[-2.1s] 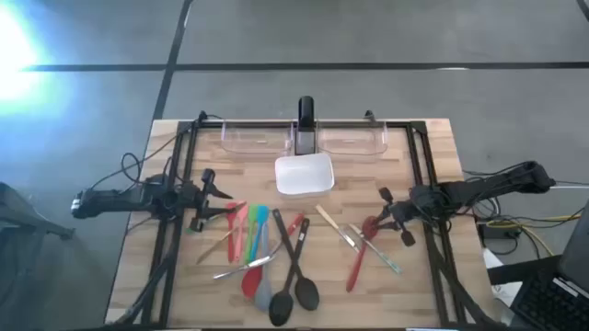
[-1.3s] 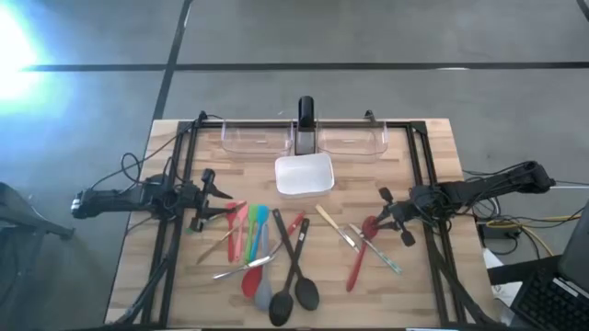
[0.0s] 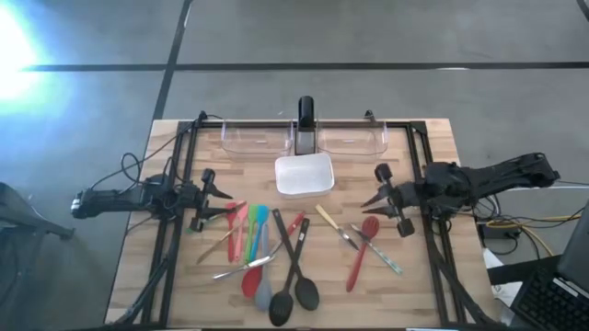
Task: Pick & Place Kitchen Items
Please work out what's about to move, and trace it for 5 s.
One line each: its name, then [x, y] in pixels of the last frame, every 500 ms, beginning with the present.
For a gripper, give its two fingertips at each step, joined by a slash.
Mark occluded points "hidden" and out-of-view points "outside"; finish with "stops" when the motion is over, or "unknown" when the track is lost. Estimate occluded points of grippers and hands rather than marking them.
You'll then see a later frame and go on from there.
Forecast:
knife with blue patterned handle: [375, 248] [375, 248] [375, 248] [375, 248] [375, 248] [375, 248] [375, 248] [373, 244] [353, 209] [336, 179] [327, 170]
robot's right gripper: [361, 213]/[360, 209] [356, 211]/[356, 208] [370, 220]/[371, 218] [377, 246]/[378, 243] [374, 251]/[375, 248] [374, 251]/[376, 248] [375, 250]/[375, 249] [377, 249]/[377, 249] [348, 210]/[348, 209] [333, 179]/[333, 178] [326, 172]/[327, 172]

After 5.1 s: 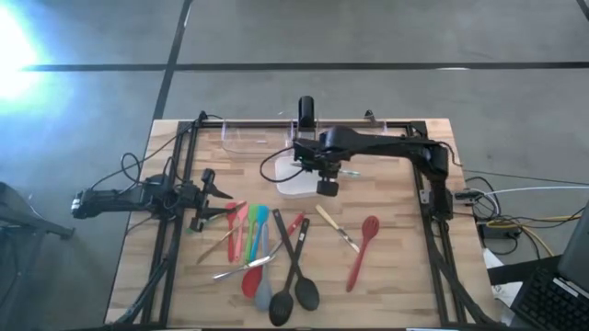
knife with blue patterned handle: [326, 169] [318, 171] [313, 171] [310, 170] [308, 176] [307, 178] [307, 179] [307, 179] [308, 180] [308, 177] [311, 175]
robot's right gripper: [327, 172]/[327, 171] [321, 174]/[321, 173] [314, 177]/[314, 175] [314, 175]/[314, 170] [298, 186]/[298, 181] [285, 208]/[284, 205] [287, 197]/[287, 195] [283, 200]/[283, 198] [316, 213]/[316, 212] [320, 201]/[320, 200] [327, 200]/[327, 199]

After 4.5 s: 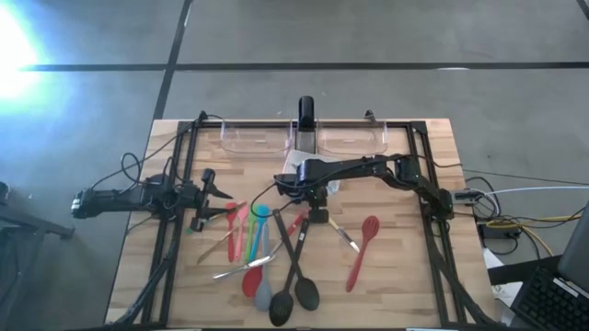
clear plastic container: [256, 137] [255, 137] [255, 137] [248, 137] [243, 137] stops
robot's right gripper: [320, 201]/[320, 200] [327, 200]/[327, 199] [342, 190]/[343, 188] [333, 180]/[334, 179] [344, 192]/[344, 190] [341, 203]/[342, 202] [343, 225]/[343, 223] [353, 239]/[354, 237] [329, 238]/[330, 228] [331, 236]/[332, 224] [360, 213]/[360, 210]

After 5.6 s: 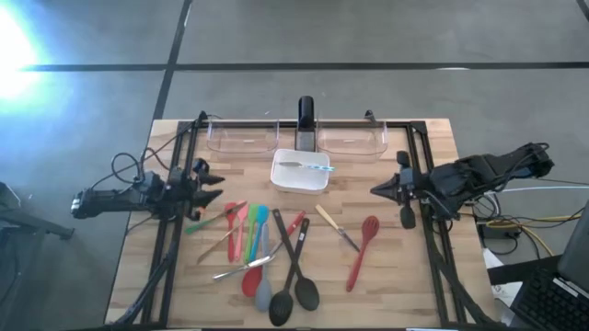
black solid serving spoon: [295, 262] [295, 262] [295, 262] [295, 262] [295, 262] [295, 262] [295, 262] [295, 262] [296, 261] [304, 249] [289, 207]
robot's left gripper: [230, 179]/[229, 190] [227, 169]/[227, 181] [261, 192]/[257, 208] [289, 215]/[282, 229] [294, 220]/[285, 233] [295, 238]/[285, 249] [298, 246]/[289, 255] [296, 248]/[287, 256] [295, 250]/[289, 256] [301, 243]/[297, 247] [289, 189]/[287, 194]
robot's right gripper: [371, 192]/[371, 191] [375, 182]/[375, 181] [370, 185]/[370, 184] [363, 190]/[363, 189] [378, 179]/[378, 179] [399, 167]/[399, 167] stops

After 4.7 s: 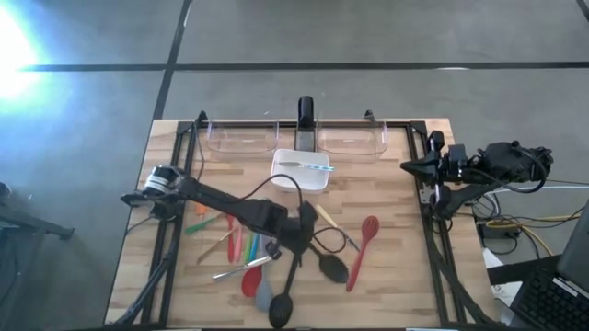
black solid serving spoon: [306, 244] [278, 183] [244, 147] [217, 138] [223, 139] [228, 136] [236, 134] [239, 139] stops
robot's left gripper: [305, 229]/[301, 233] [268, 173]/[268, 178] [230, 139]/[231, 145] [210, 133]/[211, 138] [220, 136]/[221, 140] [226, 133]/[228, 137] [234, 134]/[235, 138] [233, 131]/[236, 140] [225, 122]/[229, 131] [224, 128]/[228, 138] [236, 158]/[238, 170]

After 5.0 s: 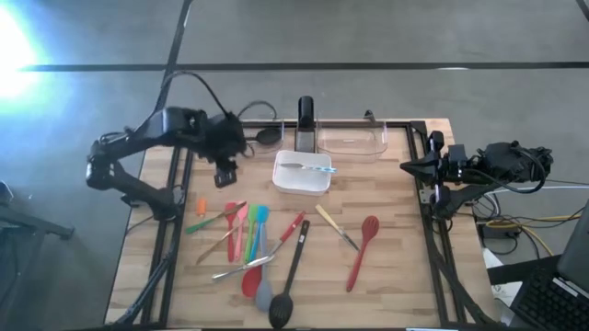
robot's left gripper: [236, 158]/[238, 170] [237, 195]/[238, 206] [205, 196]/[211, 205] [193, 199]/[201, 206] [206, 203]/[213, 211] [222, 213]/[226, 222] [220, 228]/[224, 238] [211, 218]/[214, 227] [212, 213]/[215, 221] stops

